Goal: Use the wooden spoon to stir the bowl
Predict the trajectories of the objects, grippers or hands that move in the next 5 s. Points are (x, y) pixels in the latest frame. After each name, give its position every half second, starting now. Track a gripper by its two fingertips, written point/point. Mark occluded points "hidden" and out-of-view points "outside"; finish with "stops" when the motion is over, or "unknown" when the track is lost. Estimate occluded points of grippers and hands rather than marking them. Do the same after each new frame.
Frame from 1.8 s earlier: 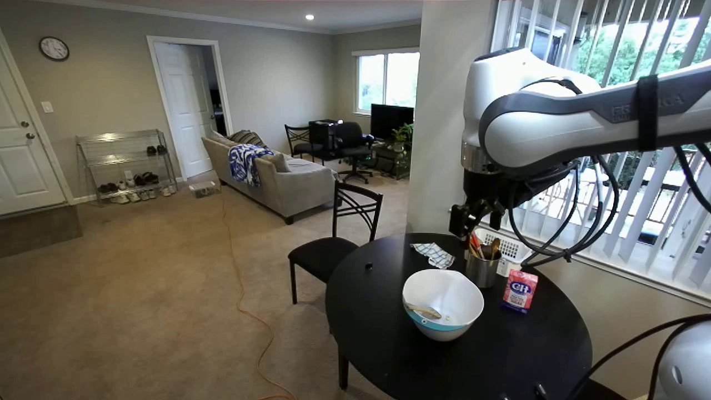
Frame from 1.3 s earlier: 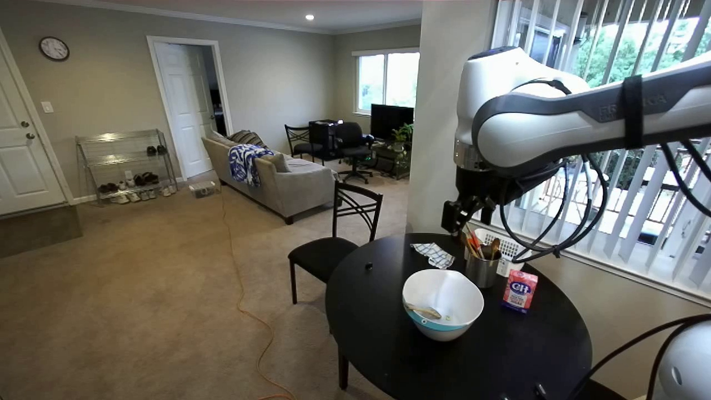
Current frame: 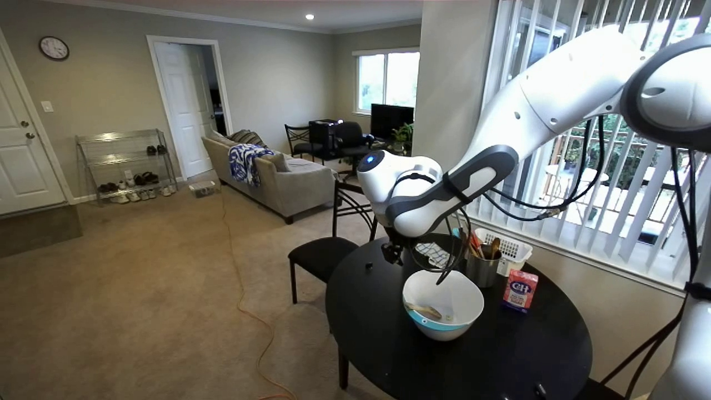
gripper: (419, 241)/(401, 262) (416, 255)/(398, 276) (416, 255)/(398, 276) (418, 264)/(401, 285) (419, 283)/(403, 303) (414, 290)/(399, 311) (420, 292)/(405, 312) (421, 290)/(406, 310) (419, 290)/(405, 309) (419, 293)/(404, 313) (413, 294)/(398, 313)

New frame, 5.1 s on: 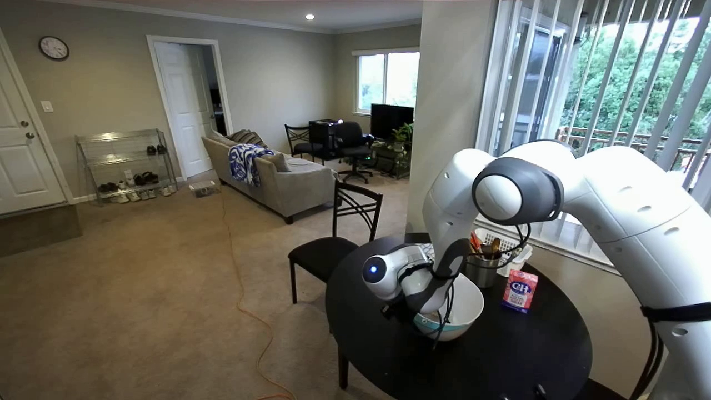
wooden spoon: (425, 311) (425, 311) (425, 311) (425, 311) (425, 311) (425, 311) (428, 311) (430, 310) (433, 300) (436, 290) (434, 293)
gripper: (411, 293)/(395, 312) (410, 291)/(394, 310) (418, 290)/(401, 309) (425, 293)/(407, 312) (423, 291)/(407, 311) (426, 291)/(413, 311) (422, 296)/(416, 306) (422, 298)/(420, 301) (425, 292)/(423, 295) (427, 270)/(425, 272) (432, 280)/(429, 281)

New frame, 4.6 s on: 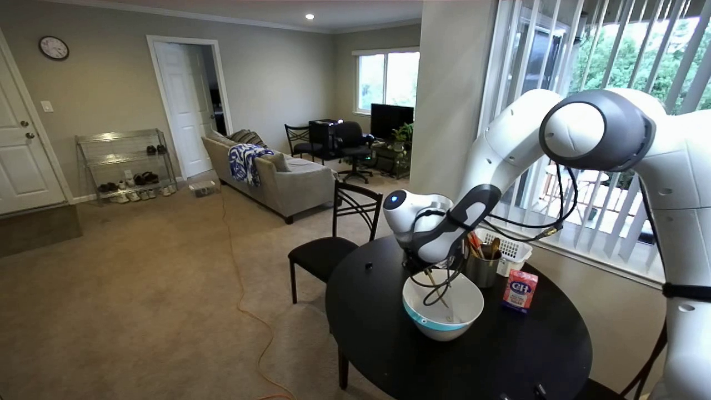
wooden spoon: (437, 288) (433, 295) (432, 299) (433, 301) (437, 302) (440, 303) (435, 304) (431, 302) (425, 296) (430, 293) (445, 296)
gripper: (429, 270)/(426, 272) (431, 281)/(427, 282) (435, 281)/(431, 281) (434, 282)/(431, 281) (436, 281)/(433, 281) (443, 285)/(440, 284) (435, 288)/(432, 287) (433, 287)/(429, 286) (428, 280)/(425, 278) (432, 277)/(429, 275) (441, 278)/(438, 276)

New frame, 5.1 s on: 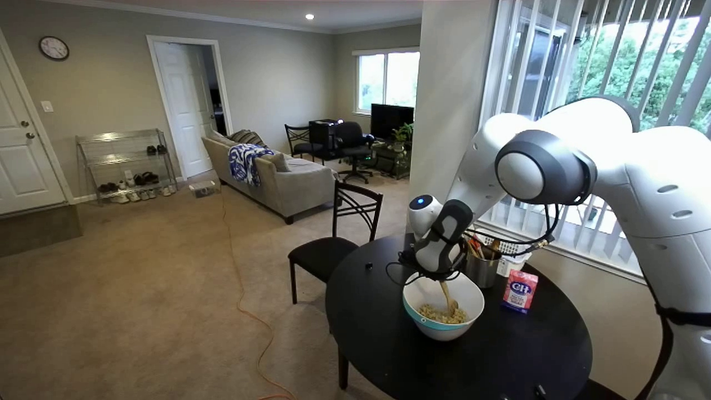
wooden spoon: (449, 297) (451, 305) (447, 308) (437, 305) (436, 299) (435, 293) (436, 289) (452, 294) (452, 300) (442, 303) (431, 302)
gripper: (443, 280)/(440, 278) (443, 288)/(440, 287) (438, 289)/(435, 288) (433, 286)/(431, 284) (426, 277)/(423, 275) (428, 273)/(425, 271) (432, 268)/(429, 267) (442, 274)/(439, 273) (442, 284)/(439, 283) (436, 289)/(433, 288) (428, 286)/(425, 285)

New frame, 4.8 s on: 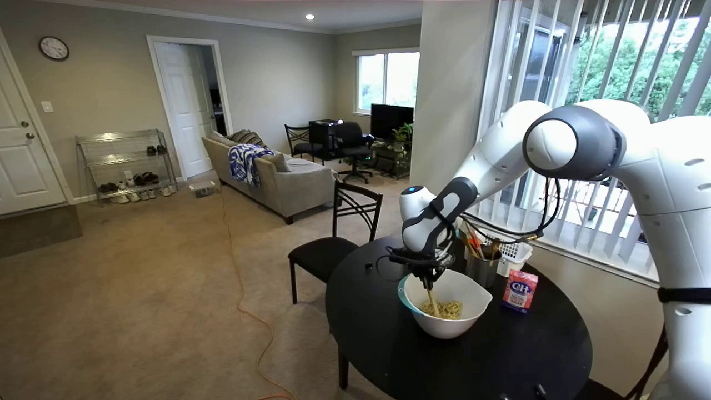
wooden spoon: (434, 304) (427, 300) (423, 295) (425, 293) (430, 293) (433, 300) (436, 306) (435, 309) (432, 307) (428, 301) (435, 301)
gripper: (431, 288)/(428, 287) (422, 281)/(419, 280) (423, 279)/(421, 277) (425, 277)/(423, 275) (429, 274)/(426, 272) (438, 280)/(435, 278) (441, 291)/(438, 290) (430, 294)/(427, 292) (429, 292)/(426, 290) (424, 286)/(421, 285) (427, 282)/(424, 281)

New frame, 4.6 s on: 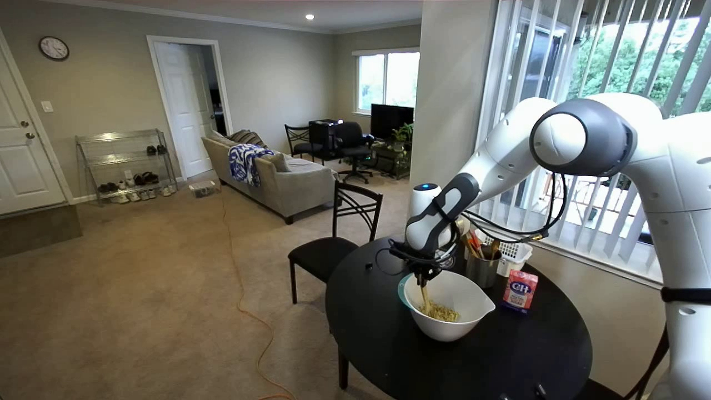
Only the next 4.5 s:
wooden spoon: (427, 300) (437, 301) (447, 302) (453, 304) (446, 307) (434, 301) (429, 296) (434, 295) (440, 297) (446, 298)
gripper: (424, 285)/(421, 283) (429, 282)/(426, 280) (438, 280)/(436, 278) (447, 289)/(444, 287) (439, 294)/(437, 292) (429, 288)/(426, 286) (425, 283)/(423, 281) (431, 283)/(429, 281) (434, 282)/(432, 280) (440, 286)/(438, 284)

